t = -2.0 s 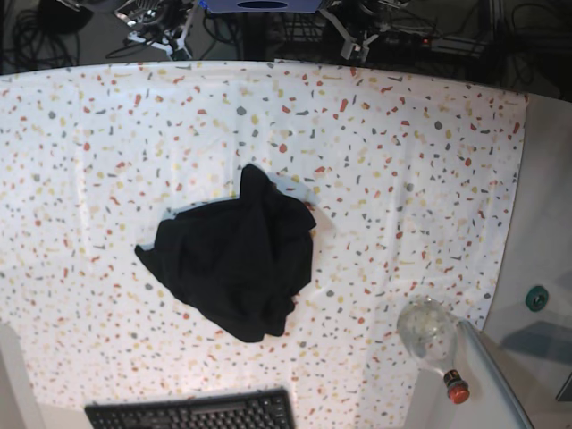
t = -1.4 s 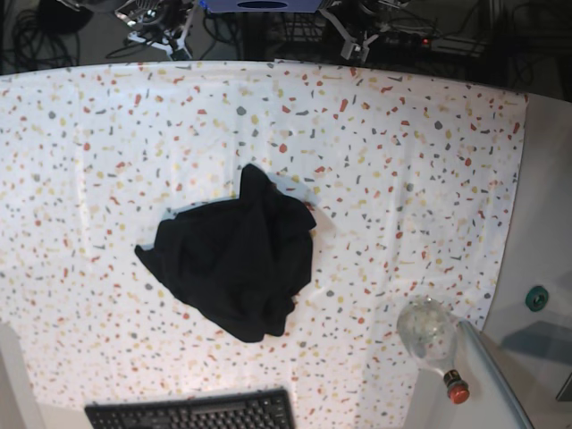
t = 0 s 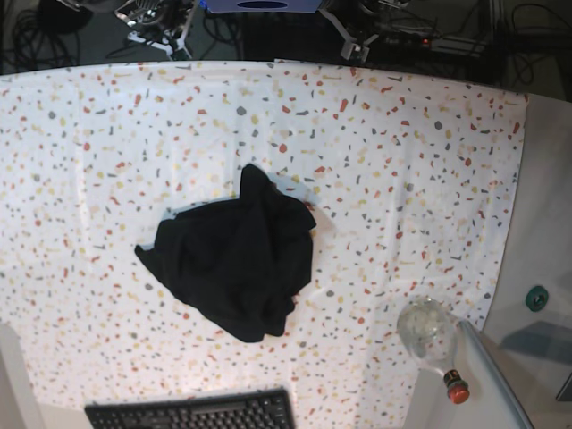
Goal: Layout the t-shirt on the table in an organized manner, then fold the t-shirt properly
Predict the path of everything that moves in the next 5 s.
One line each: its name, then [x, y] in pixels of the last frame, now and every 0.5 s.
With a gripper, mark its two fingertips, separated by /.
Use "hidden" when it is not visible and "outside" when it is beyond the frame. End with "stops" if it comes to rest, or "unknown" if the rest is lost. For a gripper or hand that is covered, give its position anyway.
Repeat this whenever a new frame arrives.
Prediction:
robot's left gripper: [327, 40]/[327, 40] [327, 40]/[327, 40] [327, 40]/[327, 40] [327, 40]/[327, 40] [327, 40]/[327, 40] [327, 40]/[327, 40] [327, 40]/[327, 40] [327, 40]/[327, 40] [327, 32]/[327, 32] [334, 12]/[334, 11] [314, 6]/[314, 6]
robot's right gripper: [184, 39]/[184, 39] [184, 39]/[184, 39] [184, 39]/[184, 39] [184, 39]/[184, 39] [184, 39]/[184, 39] [184, 39]/[184, 39] [184, 39]/[184, 39] [184, 39]/[184, 39] [183, 47]/[183, 47] [186, 39]/[186, 39] [185, 10]/[185, 10]

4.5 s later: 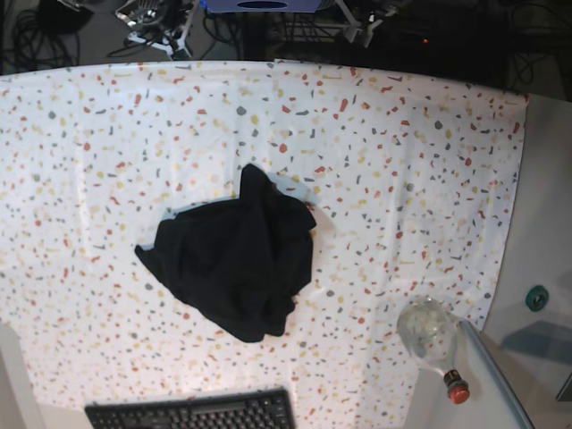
robot's left gripper: [334, 12]/[334, 11] [314, 6]/[314, 6] [346, 12]/[319, 3] [333, 9]/[333, 9] [333, 7]/[333, 7] [343, 8]/outside outside outside [436, 70]/[436, 70] [509, 126]/[509, 126] [534, 127]/[533, 127]
robot's right gripper: [186, 39]/[186, 39] [185, 10]/[185, 10] [188, 13]/[168, 16] [164, 15]/[164, 15] [167, 12]/[167, 12] [167, 12]/[167, 12] [162, 10]/[162, 10] outside [60, 103]/[60, 103] [231, 292]/[198, 301] [285, 324]/[254, 335]

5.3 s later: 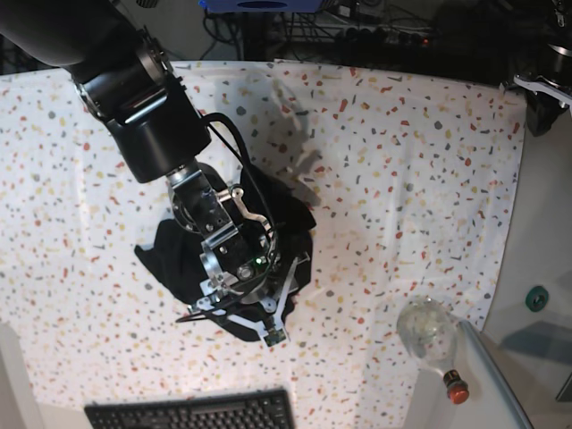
black t-shirt: [240, 256] [239, 256] [238, 255] [221, 255] [212, 246] [229, 246] [246, 215] [248, 206] [244, 202] [243, 219] [237, 233]
robot's left gripper: [537, 130]/[537, 130] [538, 127]/[532, 128] [538, 126]/[531, 127] [476, 153]/[469, 153] [373, 218]/[365, 215] [504, 186]/[497, 186] [560, 173]/[554, 175] [523, 185]/[516, 186] [309, 281]/[309, 281] [340, 212]/[340, 211] [292, 237]/[292, 237]
robot's right gripper: [270, 303]/[241, 314] [290, 302]/[263, 316] [267, 311]/[265, 312] [137, 305]/[134, 305] [83, 274]/[81, 274] [219, 315]/[216, 316] [354, 149]/[352, 151] [256, 137]/[244, 143] [209, 149]/[209, 149] [174, 214]/[173, 214] [118, 330]/[118, 330]

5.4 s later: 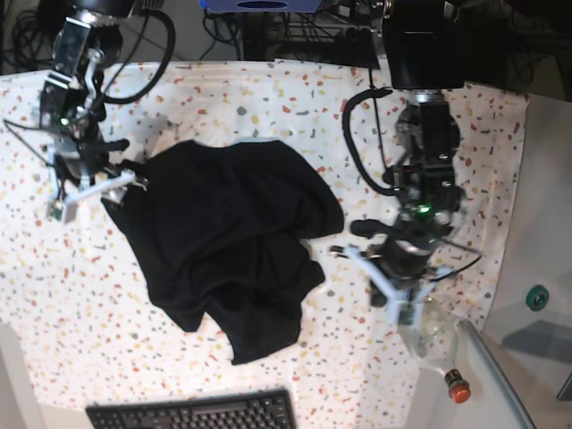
black t-shirt: [228, 235] [209, 241] [190, 247] [174, 251] [168, 251] [167, 251] [166, 251] [170, 249] [182, 243] [192, 247] [185, 256]
robot's left gripper: [372, 301]/[372, 301] [540, 196]/[540, 196] [542, 191]/[542, 191] [520, 187]/[520, 187] [519, 179]/[519, 179] [461, 183]/[461, 183] [318, 232]/[318, 232] [291, 246]/[266, 245] [290, 244]/[288, 244] [356, 262]/[354, 261] [287, 242]/[285, 242]
robot's right gripper: [115, 214]/[88, 201] [140, 191]/[121, 173] [96, 186]/[95, 186] [18, 306]/[6, 299] [96, 204]/[73, 184] [125, 188]/[108, 174] [124, 168]/[123, 168] [118, 167]/[118, 167] [103, 153]/[102, 152] [46, 240]/[45, 240] [36, 255]/[36, 254]

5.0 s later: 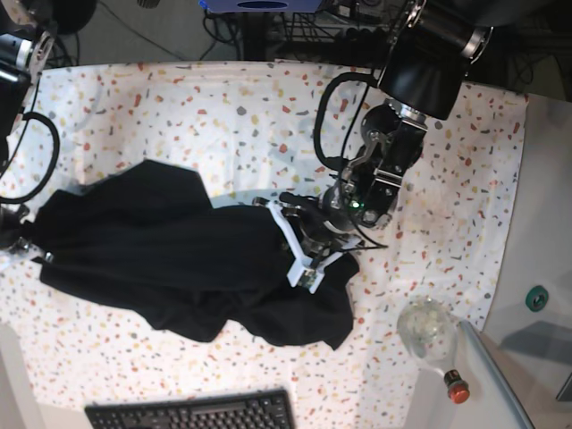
black t-shirt: [185, 256] [182, 248] [180, 244] [172, 247] [168, 250] [167, 250] [167, 250] [178, 245] [190, 240] [188, 260] [187, 255]
robot's left gripper: [287, 242]/[285, 242] [302, 207]/[278, 193] [294, 260]/[276, 252] [311, 307]/[311, 307] [291, 326]/[291, 326] [433, 202]/[427, 202] [403, 181]/[386, 183] [321, 214]/[305, 217] [333, 222]/[331, 222] [299, 238]/[296, 238] [302, 243]/[300, 242]
robot's right gripper: [36, 255]/[36, 254] [11, 230]/[10, 229] [9, 226]/[8, 225] outside outside [22, 179]/[2, 158] [60, 184]/[47, 170] [57, 150]/[57, 149] [43, 140]/[43, 140] [16, 191]/[15, 191] [24, 169]/[24, 169]

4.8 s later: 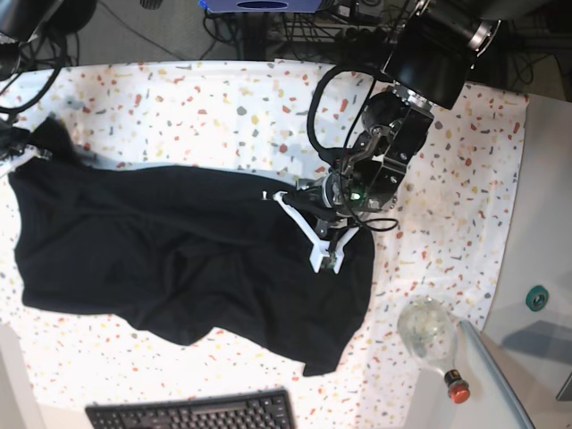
black t-shirt: [195, 252] [176, 259] [178, 259] [179, 259] [179, 259] [187, 255] [221, 236] [224, 227] stops
robot's left gripper: [303, 216]/[300, 215] [292, 282]/[289, 282] [334, 279]/[300, 279] [387, 211]/[359, 214] [329, 241]/[300, 241] [337, 243]/[336, 243] [425, 199]/[424, 199] [436, 190]/[429, 190] [450, 131]/[416, 127] [438, 136]/[406, 137] [398, 134]/[397, 134]
robot's right gripper: [24, 169]/[24, 169] [34, 185]/[34, 185] [31, 201]/[31, 201] [35, 197]/[35, 197] [35, 196]/[35, 196] [33, 197]/[33, 196] [32, 171]/[31, 171] [43, 155]/[43, 155] [43, 152]/[43, 152] stops

